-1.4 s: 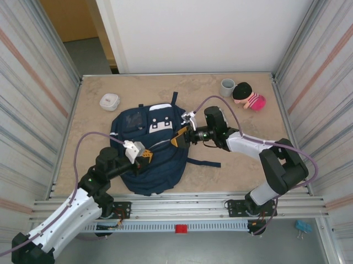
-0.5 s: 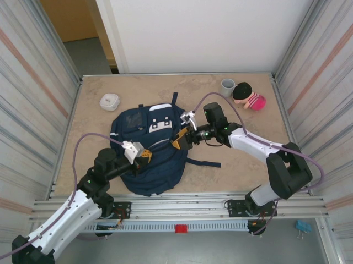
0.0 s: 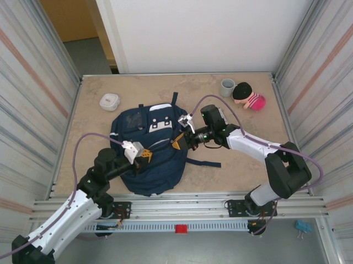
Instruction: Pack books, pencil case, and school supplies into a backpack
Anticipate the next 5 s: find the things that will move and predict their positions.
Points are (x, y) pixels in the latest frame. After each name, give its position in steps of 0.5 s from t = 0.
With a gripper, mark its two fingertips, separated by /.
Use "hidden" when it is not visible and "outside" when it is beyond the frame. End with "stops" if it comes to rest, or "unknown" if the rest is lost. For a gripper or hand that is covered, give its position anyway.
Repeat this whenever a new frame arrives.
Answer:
left gripper: (152, 153)/(151, 158) (155, 152)/(153, 157) (157, 151)/(156, 156) (160, 151)/(158, 156) (160, 151)/(158, 156) (160, 151)/(158, 156) (160, 151)/(158, 156) (160, 152)/(158, 157) (159, 150)/(158, 155) (159, 147)/(158, 152) (160, 148)/(160, 153)
right gripper: (172, 143)/(175, 147) (174, 142)/(176, 147) (175, 142)/(177, 147) (176, 140)/(177, 146) (175, 137)/(176, 142) (174, 138)/(173, 143) (175, 132)/(173, 137) (173, 131)/(171, 136) (171, 134)/(169, 138) (169, 138)/(167, 142) (168, 140)/(166, 144)

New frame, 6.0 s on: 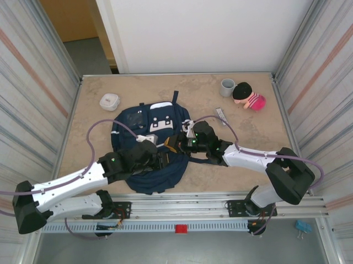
navy blue backpack: (152, 146) (161, 144) (166, 144) (170, 144) (175, 145) (176, 144) (178, 144) (179, 145) (181, 147) stops
left gripper: (167, 156)/(168, 160) (157, 157)/(158, 161) (158, 156)/(159, 160) (156, 156)/(158, 160) (154, 156)/(155, 160) (159, 155)/(160, 159) (162, 155)/(163, 159) (159, 151)/(160, 155) (154, 146)/(156, 150) (150, 142)/(151, 146) (151, 141)/(153, 145)
right gripper: (167, 140)/(164, 145) (181, 134)/(180, 138) (180, 134)/(178, 138) (187, 133)/(184, 137) (196, 131)/(194, 135) (195, 135)/(187, 147) (176, 139)/(170, 156) (172, 141)/(168, 155) (173, 142)/(171, 151) (174, 143)/(173, 148) (188, 131)/(182, 141)

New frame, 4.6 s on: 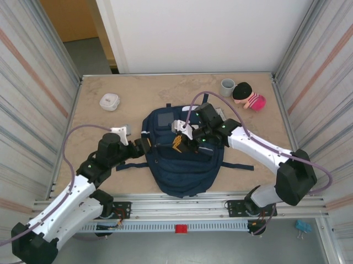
navy blue backpack: (183, 149) (183, 149) (183, 149) (183, 149) (183, 149) (182, 149) (177, 150) (174, 151) stops
left gripper: (149, 141)/(151, 145) (152, 141)/(153, 145) (156, 145)/(158, 149) (155, 144)/(157, 147) (155, 142)/(156, 146) (154, 140)/(156, 144) (154, 140)/(156, 144) (154, 139)/(156, 143) (155, 138)/(157, 142) stops
right gripper: (174, 143)/(173, 147) (191, 128)/(185, 140) (203, 141)/(202, 146) (211, 131)/(211, 137) (221, 121)/(220, 126) (224, 113)/(223, 118) (203, 114)/(203, 119) (198, 108)/(198, 114) (206, 107)/(206, 113) (213, 108)/(214, 114) (214, 109)/(215, 115)

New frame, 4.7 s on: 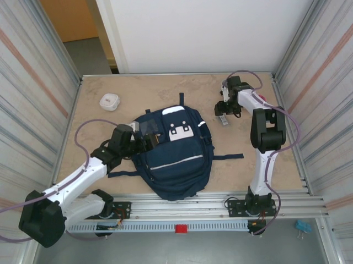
clear plastic pencil case: (222, 116) (222, 116) (222, 117) (219, 123) (215, 133) (215, 136) (214, 135) (211, 133) (199, 140) (180, 153) (170, 157)
left gripper: (157, 138)/(158, 142) (158, 137)/(159, 141) (159, 136)/(160, 140) (168, 144)/(168, 149) (183, 166)/(184, 172) (183, 168)/(186, 174) (179, 165)/(182, 169) (174, 156)/(175, 160) (169, 146)/(167, 150) stops
right gripper: (215, 108)/(216, 114) (214, 110)/(215, 116) (213, 112)/(213, 117) (212, 119)/(212, 125) (209, 130)/(210, 136) (209, 133)/(209, 139) (208, 132)/(208, 139) (206, 131)/(206, 137) (198, 136)/(195, 145) (183, 145)/(177, 160) (175, 148)/(170, 164)

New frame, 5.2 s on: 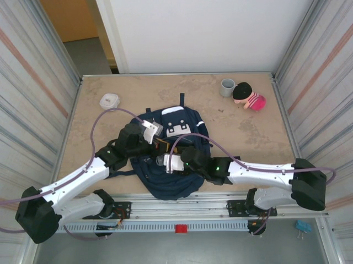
navy blue backpack: (169, 152) (169, 152) (169, 151) (172, 146) (173, 145) (172, 143) (171, 143) (171, 144) (171, 144) (175, 141) (176, 140)
clear plastic pencil case: (168, 158) (165, 158) (166, 157) (173, 152) (173, 151) (167, 147) (166, 146) hidden hidden hidden hidden
left gripper: (169, 144)/(168, 148) (167, 143)/(166, 148) (168, 139)/(168, 143) (174, 134)/(174, 138) (174, 133)/(175, 137) (172, 132)/(173, 136) (171, 134)/(172, 139) (168, 140)/(168, 145) (159, 147)/(159, 152) (164, 156)/(163, 163) (168, 159)/(166, 165)
right gripper: (174, 149)/(168, 164) (174, 149)/(171, 164) (172, 155)/(171, 164) (170, 156)/(169, 162) (172, 152)/(170, 158) (168, 146)/(167, 153) (176, 143)/(173, 149) (185, 140)/(182, 145) (184, 139)/(182, 144) (193, 133)/(191, 137) (194, 132)/(192, 136)

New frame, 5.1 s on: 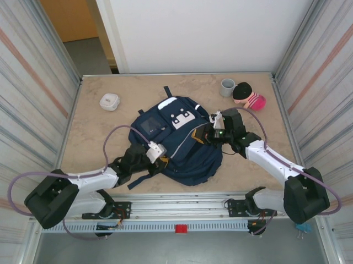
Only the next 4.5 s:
left gripper: (168, 160)/(166, 165) (169, 161)/(166, 166) (169, 162)/(166, 167) (169, 164)/(166, 168) (168, 165)/(165, 170) (170, 164)/(167, 170) (171, 166)/(168, 172) (171, 161)/(170, 173) (170, 154)/(172, 174) (170, 148)/(174, 174)
right gripper: (194, 132)/(191, 136) (189, 140)/(187, 144) (185, 147)/(183, 152) (180, 150)/(177, 155) (175, 146)/(173, 150) (180, 139)/(178, 144) (185, 141)/(183, 145) (191, 141)/(189, 146) (196, 141)/(194, 146) (200, 141)/(199, 146)

